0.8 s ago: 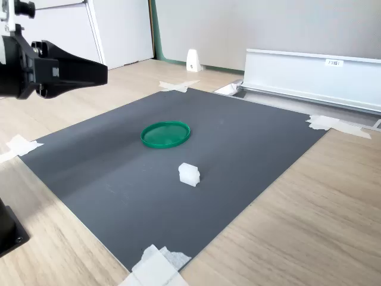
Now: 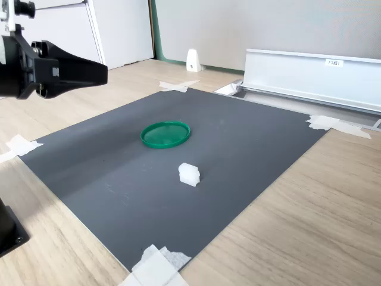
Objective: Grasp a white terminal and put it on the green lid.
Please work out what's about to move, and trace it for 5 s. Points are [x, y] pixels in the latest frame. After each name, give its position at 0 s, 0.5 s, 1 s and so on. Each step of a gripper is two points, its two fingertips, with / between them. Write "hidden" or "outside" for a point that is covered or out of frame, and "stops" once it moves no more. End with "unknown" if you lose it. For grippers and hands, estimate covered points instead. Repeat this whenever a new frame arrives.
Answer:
gripper: [101, 76]/[101, 76] [98, 59]/[98, 59] [95, 49]/[95, 49] [87, 28]/[88, 28] [82, 58]/[115, 54] [89, 52]/[135, 46] [106, 85]/[174, 62] [155, 114]/[206, 87] [171, 164]/[209, 132] [174, 177]/[205, 148] [175, 187]/[203, 160]

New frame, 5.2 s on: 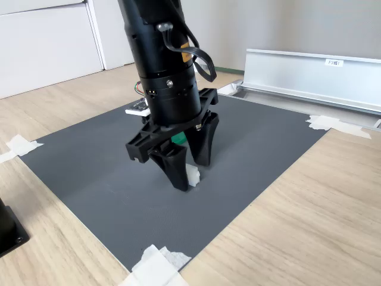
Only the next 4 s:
white terminal: [189, 175] [189, 175] [170, 94] [155, 110] [166, 127] stops
gripper: [180, 184]/[202, 162] [188, 176]/[193, 172] [161, 91]/[167, 89] [153, 114]/[158, 112] [159, 129]/[168, 125] [146, 108]/[186, 91] outside outside [100, 19]/[100, 19]

